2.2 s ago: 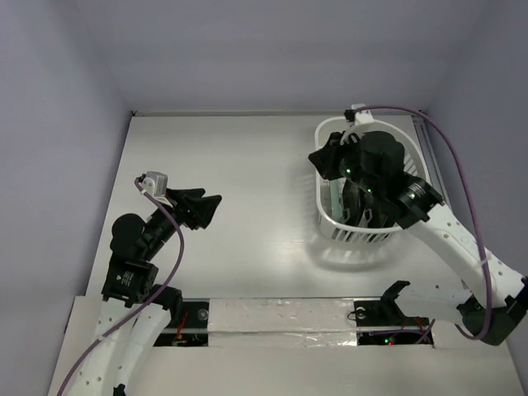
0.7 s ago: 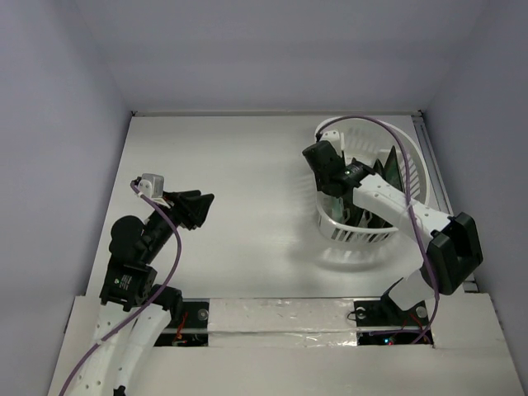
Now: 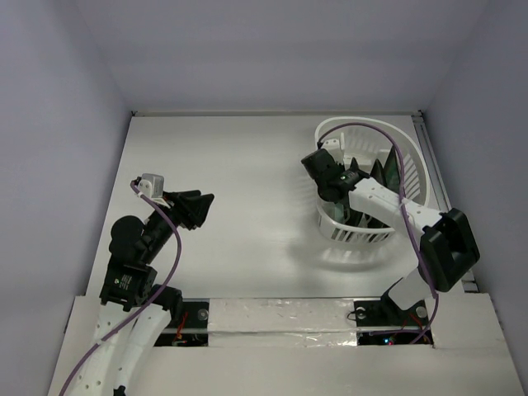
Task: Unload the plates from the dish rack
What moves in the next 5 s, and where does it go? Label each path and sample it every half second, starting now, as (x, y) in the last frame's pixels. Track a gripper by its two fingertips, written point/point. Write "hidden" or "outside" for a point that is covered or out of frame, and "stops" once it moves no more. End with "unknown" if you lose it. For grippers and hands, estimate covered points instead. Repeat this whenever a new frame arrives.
pale green rectangular plate: (335, 196) (337, 195) (337, 193) (333, 185) (321, 166) (273, 157) (211, 168) (191, 171) (192, 176) (193, 180) (194, 182)
right gripper: (331, 193)/(343, 192) (334, 192)/(340, 191) (334, 189)/(340, 188) (330, 180)/(336, 180) (327, 161)/(331, 163) (290, 149)/(293, 154) (225, 157)/(229, 162) (205, 164)/(208, 168) (201, 167)/(209, 172) (196, 169)/(211, 175) (204, 162)/(219, 170)

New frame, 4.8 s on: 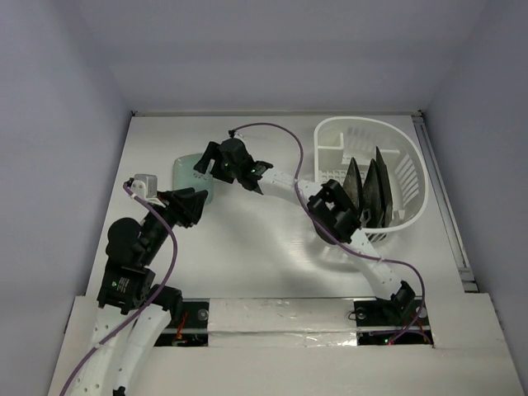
black floral square plate: (352, 193) (352, 193) (352, 193) (352, 193) (352, 193) (352, 193) (353, 191) (355, 186) (341, 155) (307, 157) (263, 201)
left gripper: (194, 188)/(208, 191) (195, 189)/(207, 191) (199, 191)/(207, 194) (201, 195)/(212, 197) (202, 197)/(214, 200) (201, 199)/(214, 203) (202, 200)/(214, 204) (202, 200)/(214, 204) (202, 200)/(215, 204) (202, 199)/(214, 203) (201, 198)/(209, 200)
right gripper: (194, 169)/(211, 175) (217, 153)/(227, 164) (273, 165)/(284, 176) (335, 197)/(351, 200) (343, 196)/(360, 196) (347, 191)/(358, 191) (350, 187)/(356, 187) (352, 180)/(358, 180) (346, 151)/(350, 153) (324, 152)/(327, 157) (281, 192)/(284, 197)

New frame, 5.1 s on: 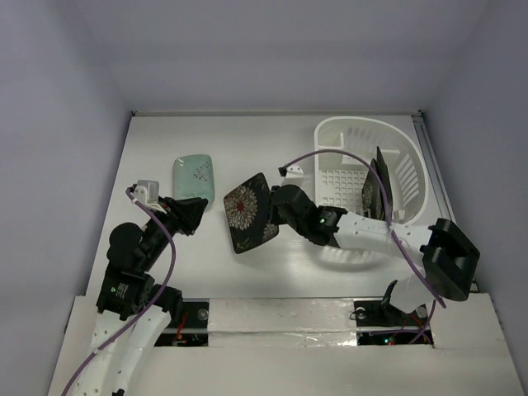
black floral square plate: (251, 213) (247, 220) (245, 221) (245, 221) (247, 223) stops
right gripper: (269, 203)/(272, 208) (264, 211)/(267, 216) (259, 216)/(264, 221) (263, 218)/(273, 225) (292, 210)/(303, 216) (321, 203)/(334, 208) (348, 198)/(362, 201) (355, 194)/(370, 196) (362, 191)/(378, 191) (365, 191)/(379, 192) (367, 193)/(380, 193)

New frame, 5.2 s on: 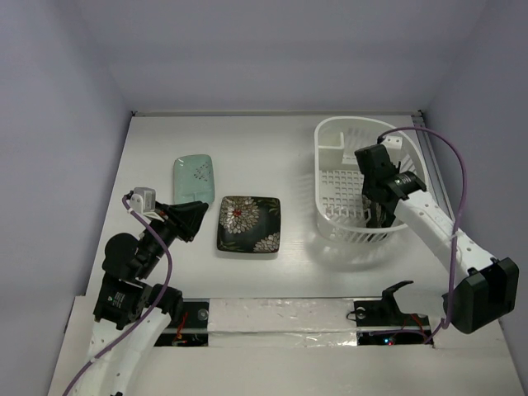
black floral square plate: (373, 195) (373, 193) (375, 189) (370, 172) (336, 158) (250, 195) (246, 203) (247, 212) (248, 219) (249, 223) (251, 225)
left gripper: (201, 201)/(209, 205) (201, 201)/(209, 205) (201, 201)/(209, 205) (202, 201)/(209, 204) (202, 201)/(210, 203) (194, 199)/(204, 201) (191, 199)/(204, 201) stops
right gripper: (368, 193)/(380, 193) (371, 191)/(378, 191) (373, 184)/(378, 184) (379, 171)/(384, 173) (359, 160)/(363, 165) (270, 191)/(274, 195) (266, 202)/(270, 207) (265, 211)/(269, 216) (265, 216)/(269, 221) (263, 220)/(271, 227) (259, 220)/(271, 230)

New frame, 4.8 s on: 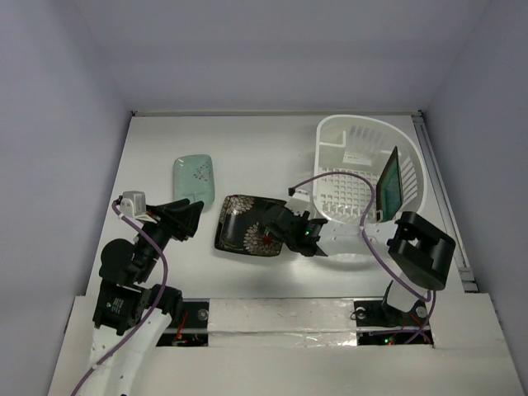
teal square plate with brown rim: (389, 187) (389, 187) (389, 187) (389, 187) (389, 187) (386, 186) (391, 185) (396, 174) (365, 165) (317, 163) (255, 194)
left gripper: (189, 200)/(204, 202) (189, 200)/(203, 202) (191, 201)/(200, 203) (192, 202)/(198, 204) (191, 203)/(200, 205) (191, 208)/(200, 212) (190, 209)/(198, 214) (190, 210)/(198, 215) (190, 208)/(199, 213) (191, 206)/(200, 210) (191, 205)/(201, 209)
right gripper: (261, 223)/(272, 232) (267, 214)/(279, 224) (315, 196)/(327, 205) (376, 178)/(394, 181) (370, 181)/(391, 181) (379, 181)/(390, 181) (386, 179)/(393, 179) (392, 165)/(398, 165) (370, 162)/(375, 164) (333, 170)/(338, 176) (271, 198)/(276, 204)

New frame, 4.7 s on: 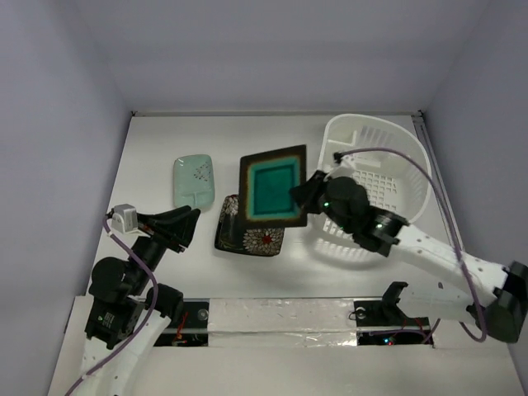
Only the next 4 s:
teal square plate with brown rim: (273, 187) (246, 198) (243, 209) (244, 219) (246, 225) stops
right gripper: (290, 191)/(295, 197) (262, 202)/(266, 208) (257, 213)/(262, 219) (259, 223)/(263, 229) (257, 227)/(267, 237) (253, 216)/(262, 236) (262, 206)/(265, 229) (292, 198)/(295, 221) (322, 191)/(326, 213)

